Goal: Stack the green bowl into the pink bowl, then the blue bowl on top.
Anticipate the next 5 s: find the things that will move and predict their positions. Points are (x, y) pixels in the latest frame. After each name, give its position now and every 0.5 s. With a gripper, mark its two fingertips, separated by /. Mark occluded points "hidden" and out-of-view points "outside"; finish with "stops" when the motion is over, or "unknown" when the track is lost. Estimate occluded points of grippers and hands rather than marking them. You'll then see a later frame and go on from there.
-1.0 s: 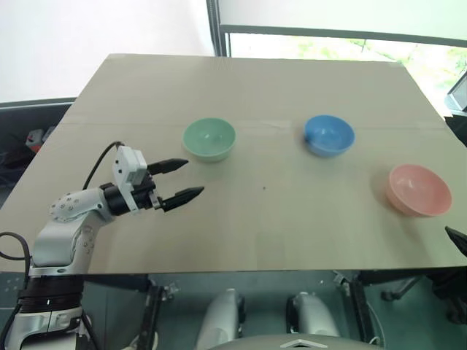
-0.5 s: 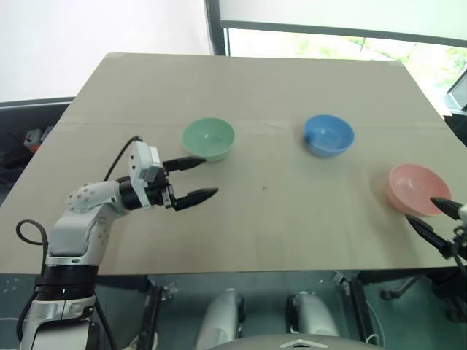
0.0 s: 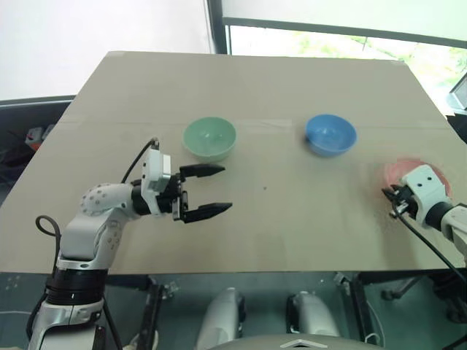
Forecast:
pink bowl: (417, 185) (319, 171) (284, 169) (278, 170) stops
green bowl: (209, 139) (209, 139) (209, 139) (209, 139) (206, 136) (239, 148) (277, 164) (278, 168) stops
blue bowl: (330, 135) (330, 135) (330, 135) (330, 135) (330, 135) (330, 135) (330, 135) (330, 135) (324, 138) (306, 147) (288, 157)
left gripper: (225, 168)/(233, 204) (209, 171)/(223, 199) (201, 152)/(220, 180) (203, 143)/(218, 169) (211, 148)/(217, 162) (243, 161)/(245, 172) (266, 158)/(267, 178) (239, 147)/(251, 178) (221, 165)/(238, 194) (221, 167)/(239, 195) (221, 170)/(240, 196)
right gripper: (391, 185)/(382, 190) (306, 189)/(298, 196) (277, 169)/(262, 197) (295, 164)/(275, 192) (316, 166)/(292, 194) (347, 174)/(319, 201) (359, 166)/(331, 192) (346, 150)/(329, 172) (330, 152)/(320, 170) (336, 158)/(323, 180) (341, 164)/(326, 191)

